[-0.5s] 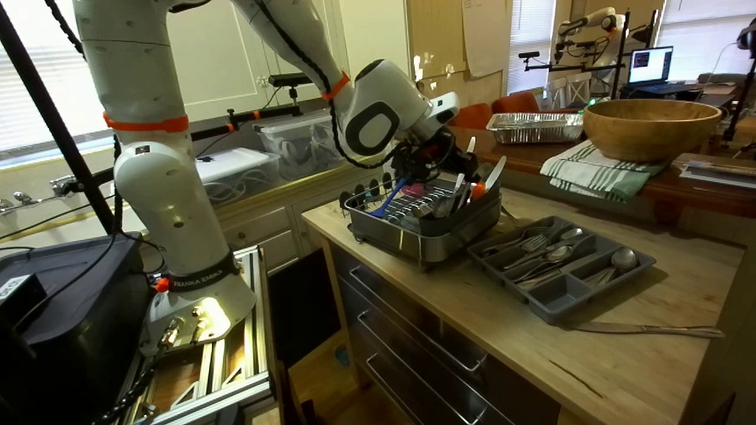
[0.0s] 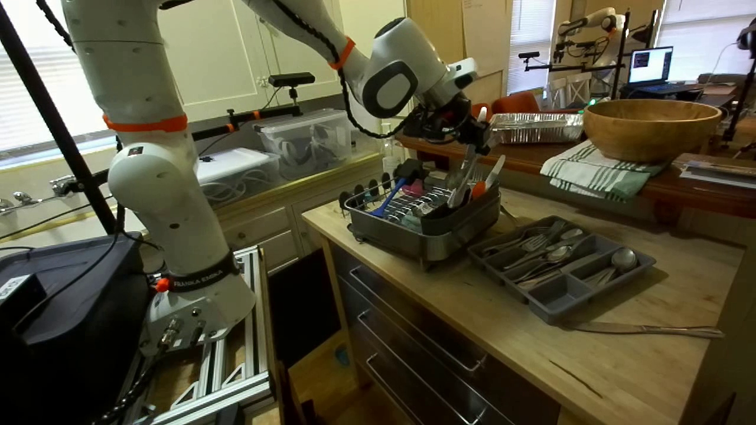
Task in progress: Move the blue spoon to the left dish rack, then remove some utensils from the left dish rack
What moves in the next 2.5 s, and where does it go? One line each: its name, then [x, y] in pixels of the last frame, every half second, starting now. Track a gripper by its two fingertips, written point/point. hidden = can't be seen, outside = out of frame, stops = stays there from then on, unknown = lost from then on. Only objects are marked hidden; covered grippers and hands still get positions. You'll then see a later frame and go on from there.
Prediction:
silver utensil: [471, 150] [498, 174] [524, 199] [545, 220] [541, 225] [539, 230]
gripper: [486, 153]/[483, 153] [505, 144]/[502, 143] [522, 144]/[519, 144] [555, 127]/[550, 127] [544, 166]/[536, 165] [536, 169]/[510, 161]

